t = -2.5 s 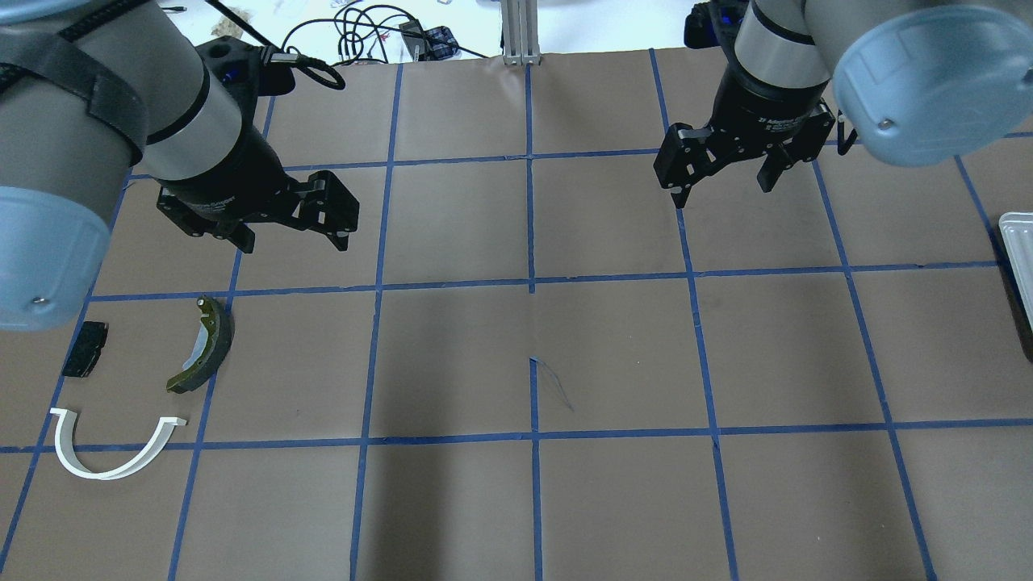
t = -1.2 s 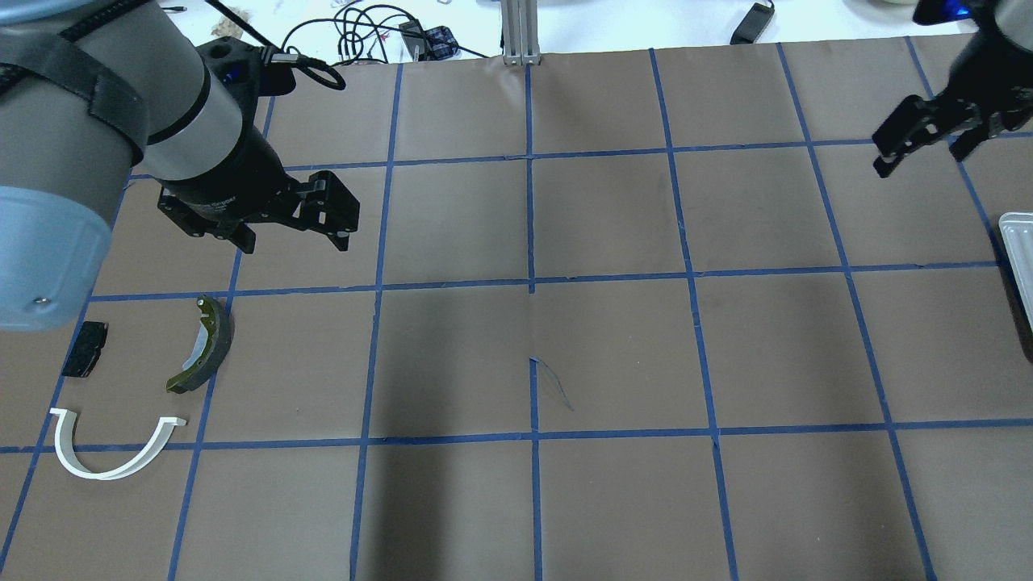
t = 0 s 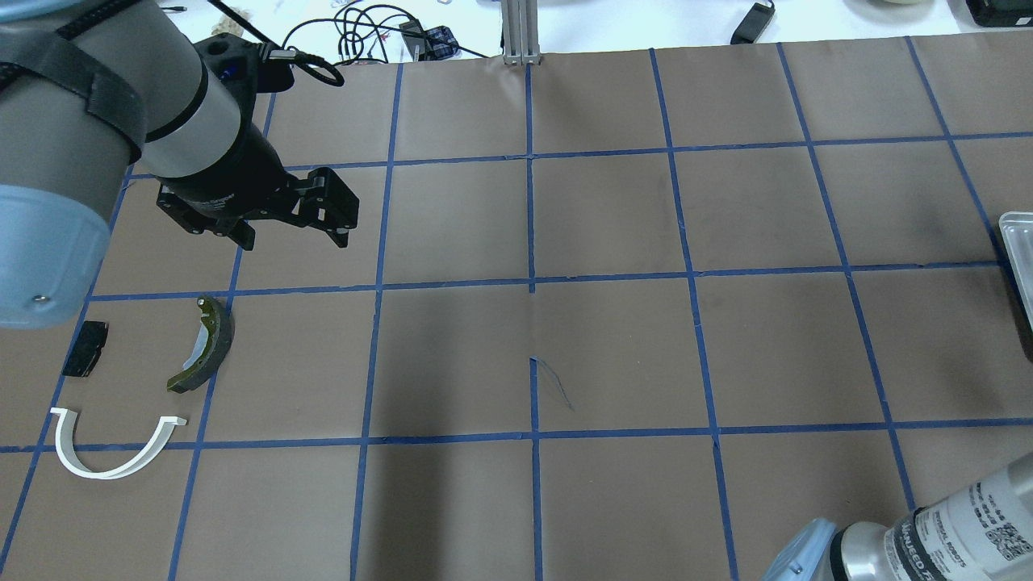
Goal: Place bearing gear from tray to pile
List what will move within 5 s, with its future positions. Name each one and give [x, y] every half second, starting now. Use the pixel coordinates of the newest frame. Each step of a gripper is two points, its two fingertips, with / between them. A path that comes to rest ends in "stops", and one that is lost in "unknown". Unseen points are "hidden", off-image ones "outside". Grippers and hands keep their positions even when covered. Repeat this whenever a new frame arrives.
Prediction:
small black bearing gear: hidden hidden hidden hidden hidden [849, 202] [668, 245] [529, 292] [510, 319] stops
robot's right gripper: outside outside outside outside outside [861, 200]/[876, 190] [646, 238]/[665, 234] [534, 296]/[553, 295] [511, 316]/[531, 316] [558, 237]/[615, 234] [768, 184]/[833, 181]

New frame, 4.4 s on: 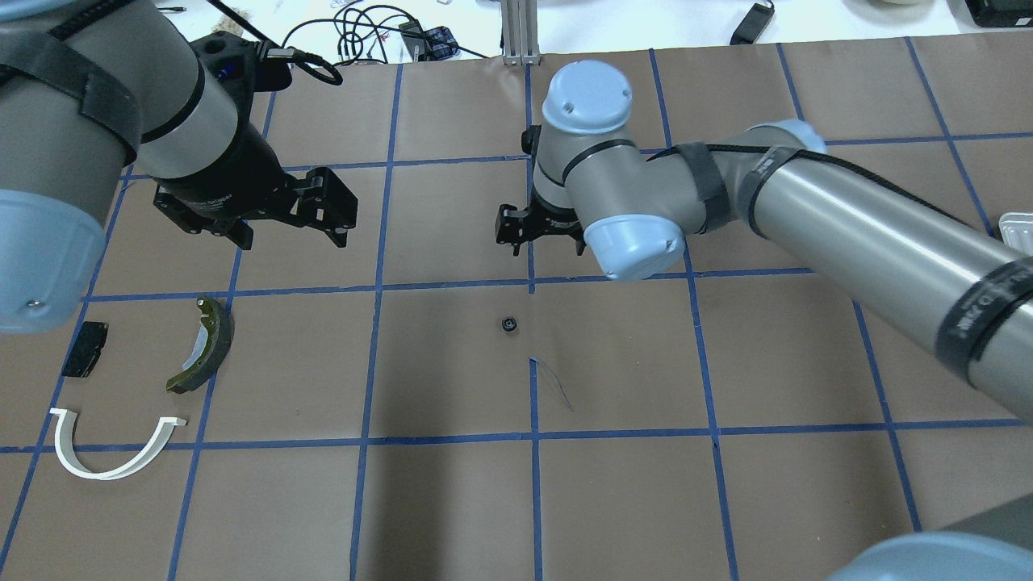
small black bearing gear: [508, 324] [508, 324] [508, 324] [508, 324] [508, 324] [508, 324] [508, 324] [508, 324] [506, 315] [466, 281] [358, 258]
robot's left gripper: [256, 242]/[341, 239] [256, 243]/[341, 240] [267, 251]/[351, 247] [354, 311]/[428, 303] [435, 315]/[498, 307] [476, 320]/[533, 316] [485, 318]/[542, 316] [492, 321]/[534, 321] [505, 322]/[519, 322] [463, 280]/[479, 282] [345, 257]/[364, 259]
robot's right gripper: [526, 258]/[580, 257] [700, 190]/[764, 188] [936, 207]/[1001, 201] outside outside outside outside outside outside outside [1004, 206]/[1020, 201]

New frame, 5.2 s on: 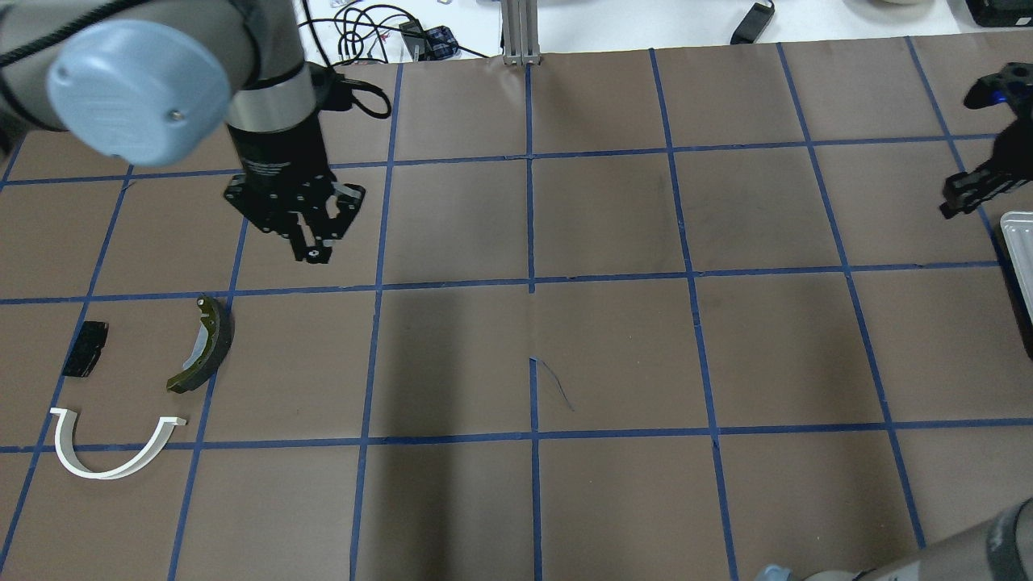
small black bearing gear: [313, 253] [134, 270] [52, 294] [66, 307] [102, 334] [118, 348] [127, 356] [134, 363] [134, 363] hidden hidden
small black bearing gear: [951, 211] [726, 251] [566, 309] [489, 349] stops
robot's left gripper: [286, 257]/[306, 258] [128, 273]/[149, 272] [24, 298]/[43, 297] [72, 310]/[89, 311] [110, 339]/[124, 340] [115, 350]/[130, 351] [98, 347]/[141, 349] [149, 310]/[206, 311] [312, 307]/[372, 296] [422, 319]/[479, 308] [446, 336]/[502, 327]
robot's right gripper: [936, 210]/[951, 205] [722, 252]/[738, 249] [554, 315]/[570, 312] [496, 357]/[511, 355] [496, 281]/[549, 274] [610, 175]/[686, 172] [701, 191]/[785, 189] [747, 189]/[836, 189] [754, 190]/[847, 191] [725, 178]/[815, 185] [715, 169]/[805, 173]

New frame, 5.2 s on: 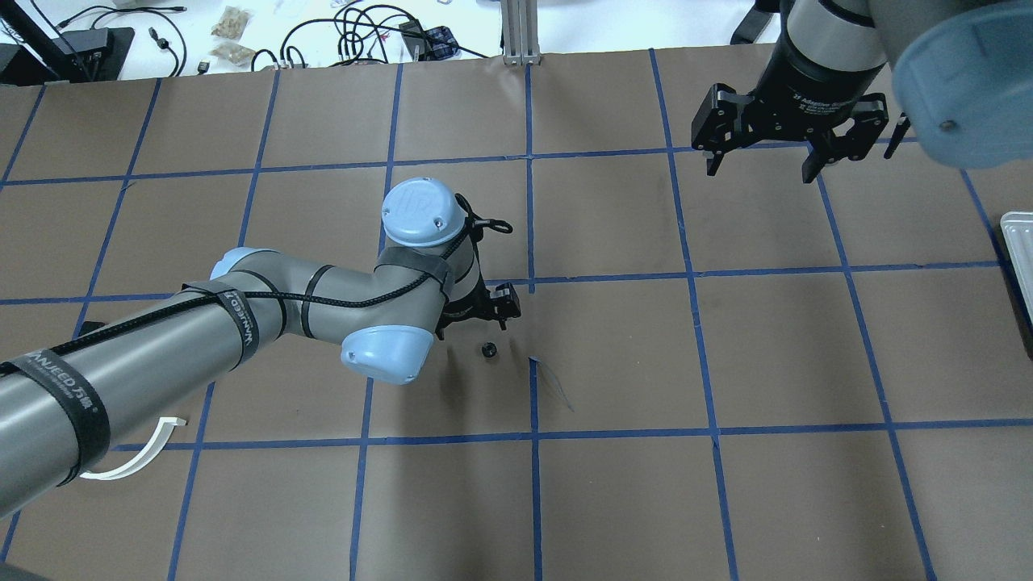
small black bearing gear: [489, 349] [489, 349] [489, 349] [489, 349] [459, 333] [359, 315] [242, 320] [170, 331] [162, 345] [163, 353] [163, 353]
robot's left gripper: [448, 341]/[504, 332] [453, 350]/[502, 343] [461, 354]/[502, 348] [476, 352]/[494, 349] [458, 331]/[477, 329] [364, 316]/[382, 316] [230, 319]/[248, 320] [163, 334]/[180, 335] [149, 338]/[168, 339] [114, 333]/[169, 337] [149, 293]/[209, 289]

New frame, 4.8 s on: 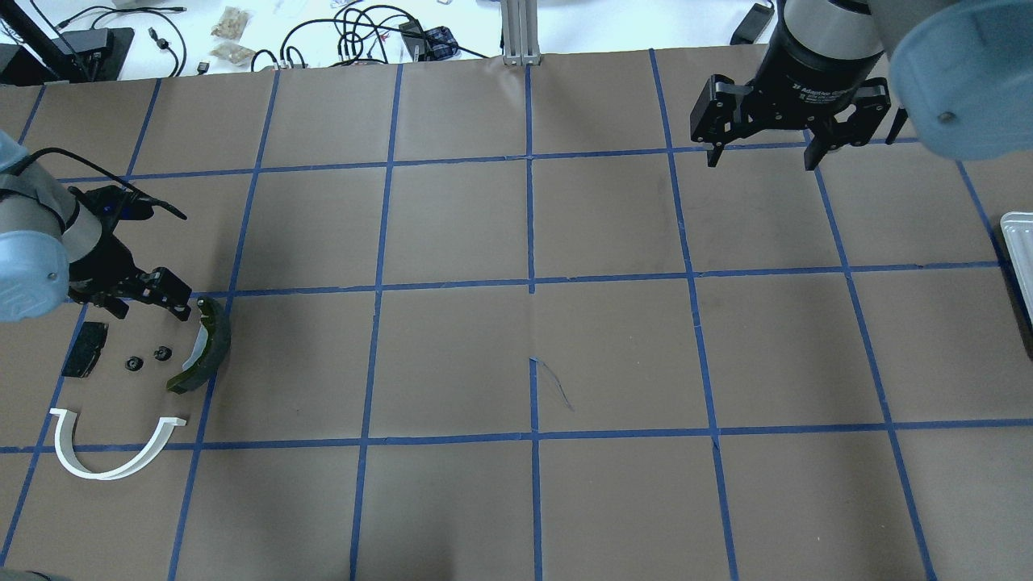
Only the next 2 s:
robot's left gripper: [128, 314]/[186, 316] [178, 263]/[245, 253] [225, 208]/[304, 200] [238, 233]/[323, 229] [232, 215]/[319, 209]

